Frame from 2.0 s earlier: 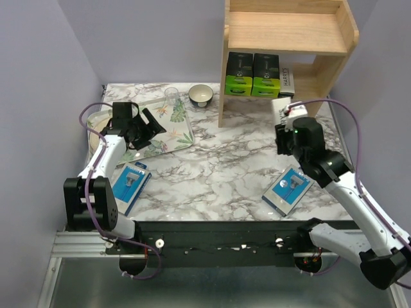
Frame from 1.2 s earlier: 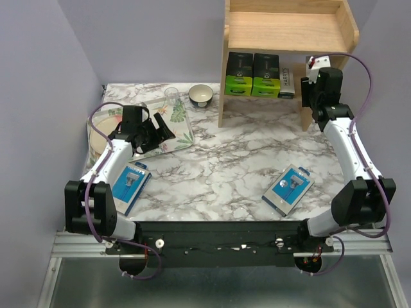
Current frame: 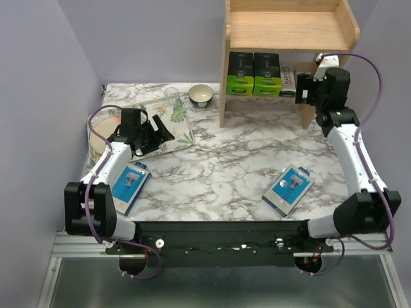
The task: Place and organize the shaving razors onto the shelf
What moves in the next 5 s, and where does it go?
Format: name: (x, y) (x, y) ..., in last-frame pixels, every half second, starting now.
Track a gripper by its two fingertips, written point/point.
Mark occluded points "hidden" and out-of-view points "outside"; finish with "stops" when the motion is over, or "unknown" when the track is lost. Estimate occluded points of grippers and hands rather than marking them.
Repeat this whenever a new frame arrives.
blue razor box with round sticker: (288, 190) (288, 190) (288, 190) (288, 190) (288, 190) (288, 190) (288, 190) (288, 190) (288, 190) (289, 188) (243, 177)
robot's left gripper: (158, 147)/(173, 138) (162, 146)/(177, 138) (162, 148)/(177, 143) (160, 150)/(176, 146) (160, 151)/(176, 147) (160, 151)/(176, 147) (162, 149)/(178, 146) (215, 171)/(227, 178) (263, 197)/(263, 198) (277, 203)/(277, 203) (240, 155)/(240, 155)
robot's right gripper: (301, 90)/(326, 89) (312, 108)/(330, 105) (309, 104)/(323, 99) (310, 98)/(320, 94) (307, 94)/(316, 90) (306, 95)/(317, 90) (314, 96)/(330, 92) (300, 157)/(316, 163) (307, 167)/(319, 174) (301, 170)/(312, 178) (262, 180)/(271, 187)

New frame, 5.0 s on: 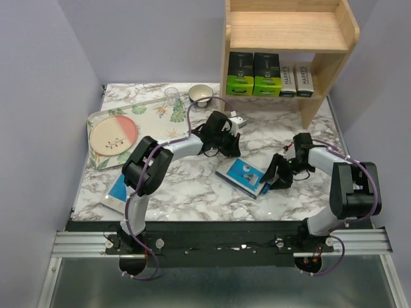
blue razor box with round sticker: (243, 177) (242, 177) (241, 177) (235, 171) (230, 167) (230, 160) (235, 115) (251, 67) (254, 54) (254, 51) (251, 39)
robot's left gripper: (240, 155)/(240, 155) (208, 158)/(221, 162) (210, 172)/(224, 166) (224, 169)/(234, 161) (224, 167)/(231, 161) (223, 156)/(226, 153) (225, 116)/(226, 115) (239, 59)/(241, 58) (248, 58)/(251, 54) (244, 60)/(247, 51) (241, 62)/(245, 50)
robot's right gripper: (262, 180)/(271, 187) (261, 162)/(271, 167) (253, 169)/(263, 175) (242, 172)/(249, 179) (235, 166)/(242, 172) (254, 157)/(263, 163) (265, 150)/(277, 152) (260, 145)/(268, 139) (249, 128)/(255, 119) (245, 97)/(253, 88) (244, 81)/(253, 73)

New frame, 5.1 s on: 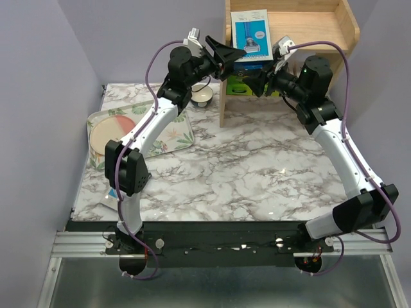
blue razor box with round sticker: (251, 37) (250, 28) (248, 23) stops
blue razor box: (127, 188) (127, 188) (127, 188) (127, 188) (127, 188) (131, 187) (148, 186) (155, 185) (155, 185) (159, 183) (179, 177)
robot's left gripper: (239, 63)/(243, 51) (213, 63)/(218, 51) (183, 79)/(191, 69) (134, 131)/(152, 138) (113, 177)/(130, 183) (124, 177)/(136, 182) (183, 160)/(190, 167) (155, 141)/(173, 140) (158, 189)/(172, 177) (153, 195)/(164, 180) (151, 189)/(161, 172)
robot's right gripper: (244, 78)/(253, 70) (240, 61)/(250, 53) (236, 62)/(246, 54) (245, 106)/(258, 96) (229, 136)/(238, 131) (223, 142)/(231, 137) (227, 151)/(237, 145) (200, 165)/(206, 160) (185, 176)/(191, 174) (181, 180)/(184, 180) (184, 184)/(184, 184)

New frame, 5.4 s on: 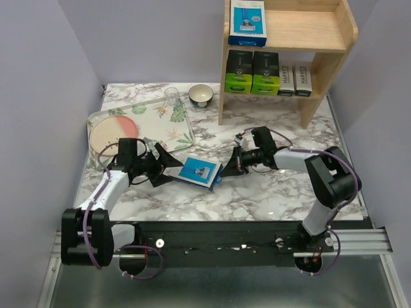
blue razor box: (195, 171) (209, 168) (213, 161) (215, 154) (215, 148) (218, 144) (223, 141) (230, 133) (265, 79) (293, 39) (307, 23)
robot's left gripper: (173, 178)/(182, 164) (201, 177)/(208, 162) (207, 177)/(214, 162) (210, 162)/(212, 154) (210, 155)/(211, 150) (212, 148)/(213, 143) (215, 149)/(216, 143) (193, 139)/(196, 127) (178, 130)/(181, 119) (201, 131)/(206, 128) (200, 137)/(206, 134)
robot's right gripper: (220, 176)/(220, 176) (231, 181)/(231, 181) (228, 175)/(228, 175) (224, 174)/(224, 174) (240, 156)/(245, 161) (237, 153)/(242, 163) (229, 153)/(231, 158) (243, 148)/(245, 152) (273, 112)/(271, 112) (303, 65)/(303, 68) (312, 44)/(314, 48)

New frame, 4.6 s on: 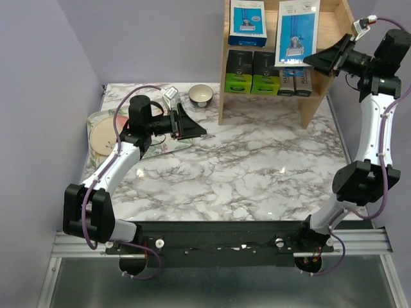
blue razor box: (297, 34) (310, 20) (306, 30) (307, 30) (307, 30) (307, 29) (305, 28) (304, 26) stops
robot's left gripper: (201, 134)/(206, 131) (200, 138)/(206, 135) (197, 140)/(205, 138) (244, 57)/(260, 74) (281, 67)/(281, 67) (257, 82)/(265, 87) (243, 96)/(251, 102) stops
robot's right gripper: (304, 60)/(305, 63) (313, 43)/(316, 48) (321, 34)/(333, 44) (323, 57)/(341, 61) (332, 56)/(339, 57) (316, 52)/(319, 60) (312, 48)/(314, 57) (313, 43)/(313, 49) (310, 45)/(310, 50) (308, 45)/(308, 49) (313, 43)/(313, 43)

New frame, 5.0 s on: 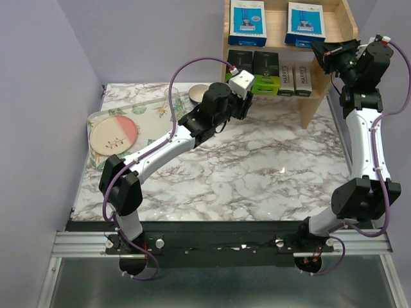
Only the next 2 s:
blue razor box: (305, 24) (319, 26) (328, 26) stops
robot's left gripper: (241, 96)/(251, 103) (241, 97)/(251, 103) (242, 97)/(252, 103) (240, 96)/(253, 104) (223, 97)/(242, 112)
robot's right gripper: (313, 43)/(313, 43) (333, 48)/(333, 48) (342, 48)/(342, 48) (345, 44)/(344, 54) (308, 98)/(319, 110)

